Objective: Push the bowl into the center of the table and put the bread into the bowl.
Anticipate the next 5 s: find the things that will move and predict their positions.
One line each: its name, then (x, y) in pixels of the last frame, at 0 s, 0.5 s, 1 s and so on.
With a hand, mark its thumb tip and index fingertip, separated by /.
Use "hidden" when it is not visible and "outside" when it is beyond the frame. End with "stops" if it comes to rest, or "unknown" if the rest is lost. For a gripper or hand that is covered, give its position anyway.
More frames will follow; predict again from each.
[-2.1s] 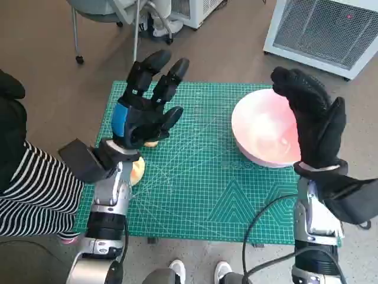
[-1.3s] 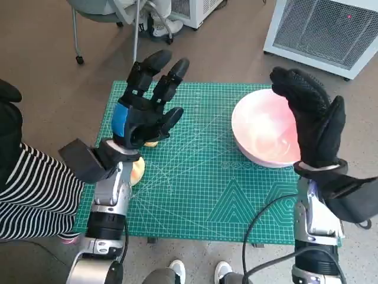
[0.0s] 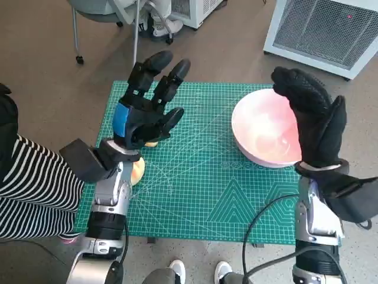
pink bowl: (276, 128) (276, 128) (276, 128) (276, 128) (275, 128) (273, 128) (265, 128) (246, 128) (231, 129) (225, 130) (219, 131)
left robot hand: (181, 110)/(187, 62) (181, 110)/(187, 62) (181, 109)/(187, 61) (180, 109)/(186, 61) (178, 109)/(183, 61) (175, 109)/(180, 61) (173, 110)/(177, 62) (173, 111)/(175, 62) stops
right robot hand: (341, 98)/(276, 72) (377, 104)/(317, 72) (377, 109)/(364, 75) (377, 107)/(359, 92) (372, 109)/(348, 101) (362, 112)/(334, 106) (348, 111)/(318, 107) (322, 104)/(295, 104) (307, 100)/(280, 99) (314, 92)/(281, 87) (320, 83)/(282, 76)

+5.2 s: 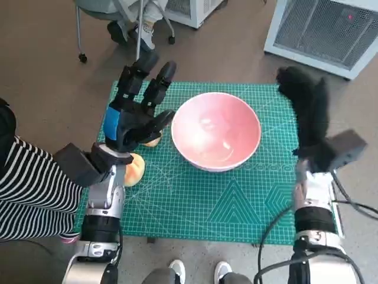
left robot hand: (172, 112)/(173, 63) (163, 111)/(165, 56) (153, 109)/(157, 49) (145, 109)/(150, 46) (141, 117)/(156, 62) (138, 125)/(161, 79) (140, 133)/(162, 94) (139, 137)/(157, 102) (137, 139)/(154, 107) (135, 141)/(152, 111) (134, 141)/(151, 116)
right robot hand: (323, 80)/(282, 71) (325, 88)/(275, 73) (326, 96)/(268, 75) (328, 103)/(262, 76) (331, 103)/(265, 76) (333, 104)/(267, 76) (334, 106)/(269, 79) (336, 107)/(271, 80) (338, 107)/(273, 79) stops

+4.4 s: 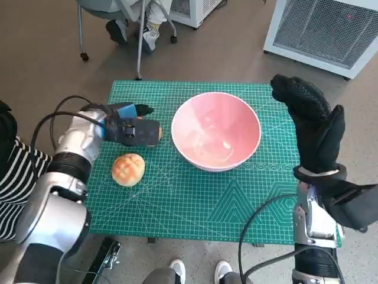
long striped bread: (141, 130) (141, 132) (141, 133) (142, 130) (143, 119) (145, 100) (172, 85) (203, 87) (226, 117) (229, 131) (216, 138)
left robot hand: (135, 141)/(152, 110) (135, 141)/(151, 115) (134, 141)/(150, 121) (134, 137)/(149, 119) (134, 127)/(150, 106) (134, 109)/(153, 86) (156, 92)/(183, 68) (185, 91)/(215, 69) (209, 118)/(239, 102) (214, 131)/(244, 115) (209, 136)/(242, 108)
right robot hand: (340, 107)/(275, 79) (339, 108)/(275, 80) (338, 108)/(275, 81) (338, 109)/(275, 81) (338, 109)/(274, 82) (338, 109)/(274, 82) (337, 109)/(273, 83) (337, 109)/(273, 83) (339, 111)/(275, 84) (340, 114)/(276, 87) (341, 117)/(277, 88)

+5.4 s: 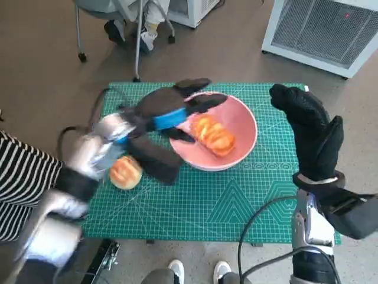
round bread bun: (129, 170) (129, 170) (129, 170) (129, 170) (129, 170) (129, 170) (128, 168) (127, 152) (133, 128) (167, 110) (203, 118)
left robot hand: (194, 141)/(226, 98) (152, 158)/(182, 110) (112, 179)/(146, 128) (111, 187)/(147, 140) (118, 190)/(152, 148) (126, 191)/(156, 153) (125, 186)/(153, 158) (125, 168)/(150, 147) (132, 144)/(156, 124) (165, 127)/(191, 106) (198, 133)/(229, 117)

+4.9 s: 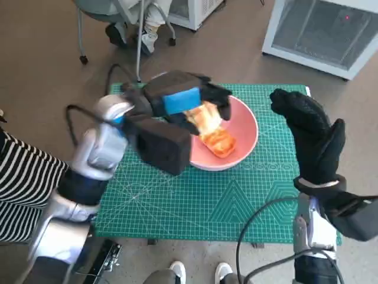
round bread bun: (201, 117) (208, 124) (203, 150) stops
left robot hand: (198, 133)/(227, 117) (200, 136)/(237, 115) (202, 140)/(239, 89) (206, 118)/(225, 52) (193, 98)/(208, 40) (184, 99)/(201, 42) (179, 109)/(197, 50) (176, 115)/(193, 56) (174, 119)/(193, 58) (174, 122)/(194, 60) (170, 125)/(190, 62)
right robot hand: (340, 121)/(274, 93) (346, 121)/(278, 92) (354, 118)/(284, 87) (364, 105)/(288, 73) (372, 99)/(295, 64) (375, 91)/(297, 57) (369, 92)/(292, 59) (362, 99)/(289, 67) (356, 105)/(286, 74) (350, 109)/(283, 79) (344, 112)/(281, 81)

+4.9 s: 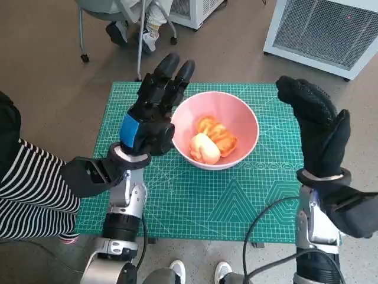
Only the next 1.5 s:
left robot hand: (172, 125)/(192, 62) (165, 124)/(181, 63) (165, 122)/(178, 61) (169, 121)/(176, 61)

